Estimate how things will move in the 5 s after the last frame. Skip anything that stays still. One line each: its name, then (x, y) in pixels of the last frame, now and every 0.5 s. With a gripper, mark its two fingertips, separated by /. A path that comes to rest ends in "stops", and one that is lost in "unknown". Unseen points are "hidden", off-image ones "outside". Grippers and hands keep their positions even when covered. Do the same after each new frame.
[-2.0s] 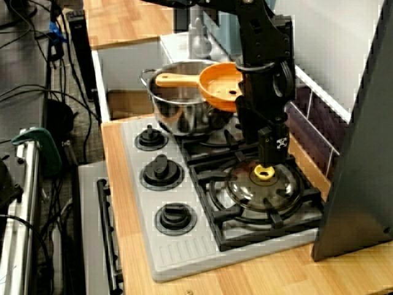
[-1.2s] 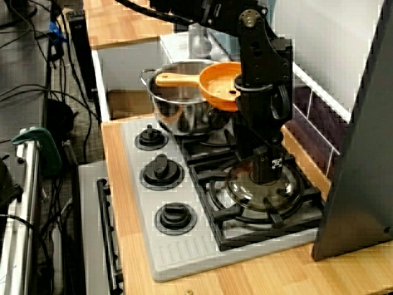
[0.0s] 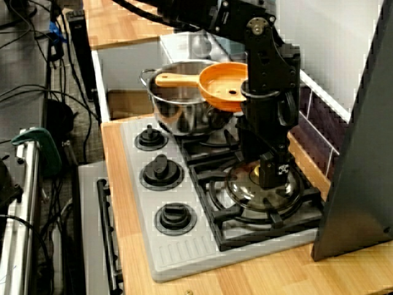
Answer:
transparent lid with yellow knob: (263, 184) (263, 184) (264, 186) (265, 191) (254, 175) (244, 134) (232, 111) (225, 74) (222, 56) (225, 51) (231, 52)
black robot gripper: (274, 186)/(254, 160) (278, 187)/(258, 161) (277, 193)/(261, 171) (271, 191)/(263, 177) (259, 172)/(251, 159) (248, 131)/(240, 119) (234, 105)/(228, 95) (225, 69)/(219, 60) (223, 51)/(217, 42) (226, 46)/(220, 38) (231, 47)/(225, 39)

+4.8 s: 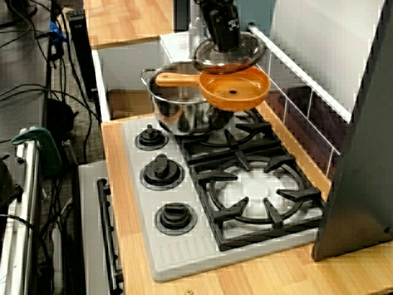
transparent lid with yellow knob: (229, 53) (234, 51) (233, 57) (226, 73) (227, 71) (228, 69) (229, 68) (230, 71) (231, 73) (232, 79) (233, 81)
black robot gripper: (228, 49)/(223, 40) (234, 46)/(228, 37) (234, 52)/(228, 43) (228, 68)/(222, 59) (229, 66)/(223, 57) (230, 64)/(224, 55) (232, 63)/(225, 53) (233, 66)/(226, 57) (234, 69)/(227, 59) (236, 70)/(223, 56) (236, 71)/(221, 55)

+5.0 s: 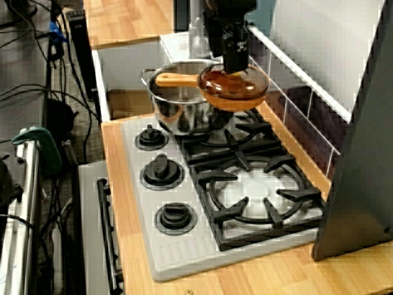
black robot gripper: (236, 71)/(221, 55) (221, 68)/(211, 52) (205, 64)/(201, 49) (190, 61)/(191, 46) (178, 74)/(182, 57) (174, 84)/(178, 66) (175, 91)/(179, 71) (178, 97)/(180, 76) (176, 103)/(178, 83) (176, 105)/(177, 87) (174, 101)/(175, 85)

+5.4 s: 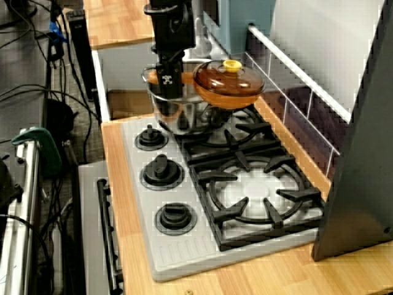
transparent lid with yellow knob: (229, 77) (229, 76) (228, 76) (235, 91) (242, 106) (249, 121) (254, 134) (257, 146) (261, 159) (259, 161) (255, 164)
orange frying pan: (220, 84) (220, 83) (219, 83) (225, 97) (232, 111) (238, 125) (243, 137) (247, 148) (251, 160) (249, 161) (246, 164)
black robot gripper: (172, 98)/(173, 82) (171, 96)/(173, 81) (170, 97)/(171, 82) (175, 112)/(176, 96) (181, 127)/(182, 111) (187, 143)/(187, 126) (191, 154)/(191, 136) (195, 164)/(195, 146) (199, 174)/(199, 156) (197, 175)/(197, 158) (193, 178)/(194, 162)

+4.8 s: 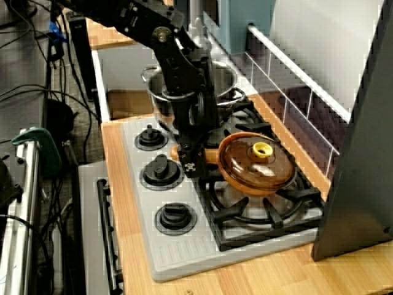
transparent lid with yellow knob: (259, 163) (251, 166) (251, 166) (251, 166) (251, 166) (251, 166) (251, 166) (251, 166) (251, 166) (252, 166) (245, 165)
orange frying pan: (248, 162) (243, 165) (243, 165) (243, 165) (243, 165) (243, 165) (243, 165) (243, 165) (243, 165) (245, 165) (240, 165)
black robot gripper: (196, 176)/(196, 159) (190, 179)/(192, 162) (193, 170)/(196, 147) (208, 153)/(208, 132) (230, 144)/(227, 124) (238, 148)/(235, 128) (249, 149)/(246, 129) (251, 161)/(248, 139) (251, 170)/(248, 147) (252, 165)/(250, 150) (245, 161)/(243, 149)

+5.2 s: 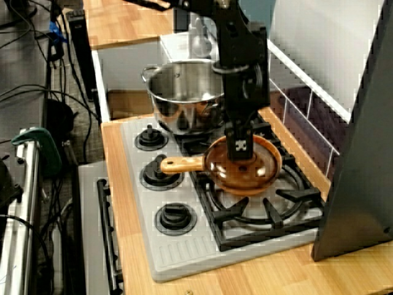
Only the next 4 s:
transparent lid with yellow knob: (241, 165) (236, 135) (230, 105) (231, 88) (236, 82) (232, 82) (229, 82) (226, 84) (227, 90)
black robot gripper: (241, 160)/(239, 148) (234, 128)/(232, 118) (229, 96)/(227, 87) (231, 80)/(229, 72) (236, 74)/(233, 66) (232, 75)/(230, 67) (228, 76)/(226, 68) (225, 78)/(223, 69) (227, 84)/(225, 76)

